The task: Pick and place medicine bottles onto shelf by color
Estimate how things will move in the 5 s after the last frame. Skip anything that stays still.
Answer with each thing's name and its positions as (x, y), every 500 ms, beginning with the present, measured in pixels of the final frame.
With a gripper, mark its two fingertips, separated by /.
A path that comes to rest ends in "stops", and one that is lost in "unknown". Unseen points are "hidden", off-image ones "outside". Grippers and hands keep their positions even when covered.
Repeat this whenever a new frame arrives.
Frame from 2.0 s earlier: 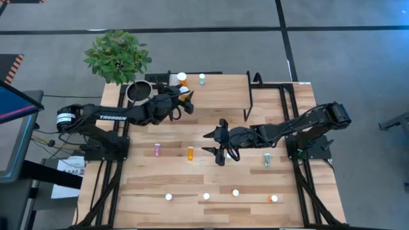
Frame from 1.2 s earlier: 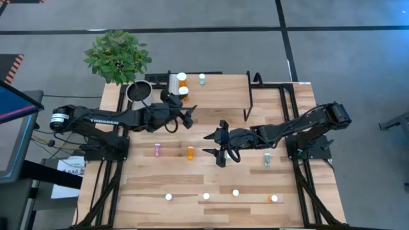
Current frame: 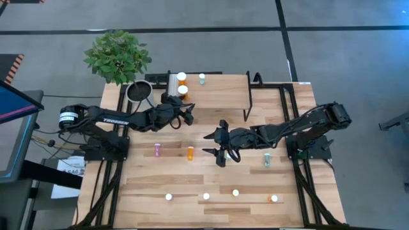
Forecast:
robot's left gripper: (186, 97)/(195, 104) (186, 99)/(195, 106) (190, 98)/(198, 106) (184, 100)/(192, 111) (172, 120)/(178, 130) (162, 112)/(171, 120) (157, 106)/(167, 112) (155, 103)/(165, 108) (154, 102)/(164, 107) (156, 104)/(166, 110) (163, 116)/(170, 124)

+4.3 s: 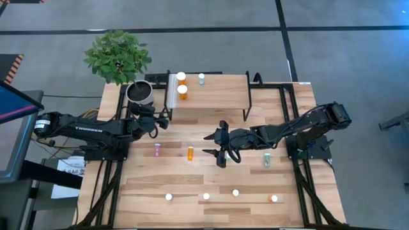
small green bottle with white cap: (229, 157) (229, 157) (229, 157) (229, 157) (229, 157) (229, 157) (229, 157) (230, 156) (229, 154) (219, 130) (208, 102)
robot's left gripper: (154, 102)/(165, 107) (156, 108)/(166, 115) (170, 128)/(173, 141) (177, 133)/(179, 147) (177, 133)/(179, 147) (171, 125)/(175, 137) stops
robot's right gripper: (203, 151)/(204, 139) (204, 151)/(206, 140) (225, 154)/(227, 143) (232, 162)/(236, 151) (231, 159)/(235, 149) (232, 159)/(235, 149) (228, 159)/(231, 150) (227, 157)/(230, 151) (227, 156)/(228, 151) (215, 138)/(217, 132) (206, 102)/(209, 97)

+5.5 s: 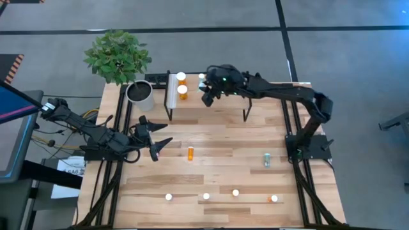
robot's right gripper: (199, 89)/(202, 84) (199, 92)/(202, 88) (200, 90)/(203, 85) (199, 88)/(203, 83) (199, 88)/(202, 83) (199, 88)/(203, 83) (197, 91)/(200, 87) (198, 91)/(201, 87) (198, 92)/(202, 87) (198, 93)/(203, 86) (208, 97)/(214, 89)

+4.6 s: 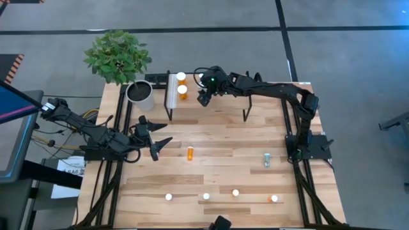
small green bottle with white cap: (267, 160) (267, 160) (267, 160) (267, 160) (267, 160) (267, 160) (267, 160) (259, 158) (234, 136) (216, 123) (209, 116)
robot's left gripper: (168, 125)/(173, 137) (168, 126)/(173, 138) (168, 127)/(173, 139) (168, 127)/(173, 138) (168, 127)/(173, 138) (168, 127)/(173, 138) (168, 127)/(173, 138) (168, 127)/(173, 138) (168, 126)/(173, 138) (168, 126)/(173, 138) (178, 125)/(183, 136)
robot's right gripper: (198, 93)/(204, 85) (213, 103)/(218, 94) (236, 142)/(241, 131) (258, 158)/(266, 152) (262, 164)/(271, 159) (262, 164)/(271, 160) (265, 164)/(269, 161) (254, 161)/(257, 159) (232, 141)/(234, 137) (214, 123)/(216, 119) (207, 120)/(209, 115)

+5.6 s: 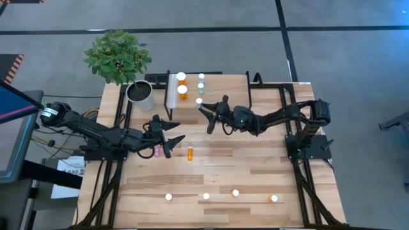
small green bottle with white cap: (199, 104) (199, 105) (194, 127) (194, 132) (194, 138) (194, 139) (194, 139) (194, 139) (194, 138) (193, 137) (191, 135)
robot's left gripper: (181, 124)/(185, 135) (183, 119)/(189, 129) (187, 120)/(192, 130) (190, 125)/(193, 137) (191, 129)/(193, 142) (192, 129)/(193, 142) (194, 130)/(195, 143) (198, 130)/(200, 143) (198, 132)/(200, 140) (199, 134)/(199, 139) (197, 132)/(198, 137)
robot's right gripper: (198, 109)/(201, 105) (199, 110)/(201, 106) (196, 131)/(197, 126) (195, 139)/(196, 134) (195, 142)/(196, 137) (195, 142)/(196, 137) (195, 142)/(196, 137) (196, 143)/(196, 137) (196, 143)/(196, 137) (196, 142)/(197, 136) (198, 142)/(199, 133)

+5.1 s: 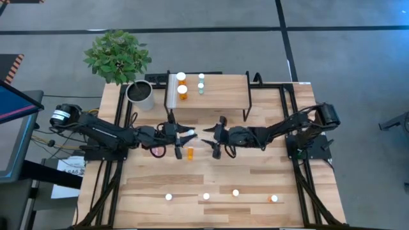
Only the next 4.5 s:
small green bottle with white cap: (191, 134) (197, 111) (201, 98) stops
robot's left gripper: (196, 128)/(197, 133) (201, 104)/(203, 108) (204, 92)/(207, 95) (201, 90)/(204, 93) (202, 91)/(206, 94) (202, 91)/(206, 95) (201, 91)/(206, 96) (194, 86)/(200, 91) (179, 83)/(190, 90) (180, 83)/(191, 89)
robot's right gripper: (201, 139)/(203, 130) (217, 130)/(221, 121) (224, 128)/(229, 119) stops

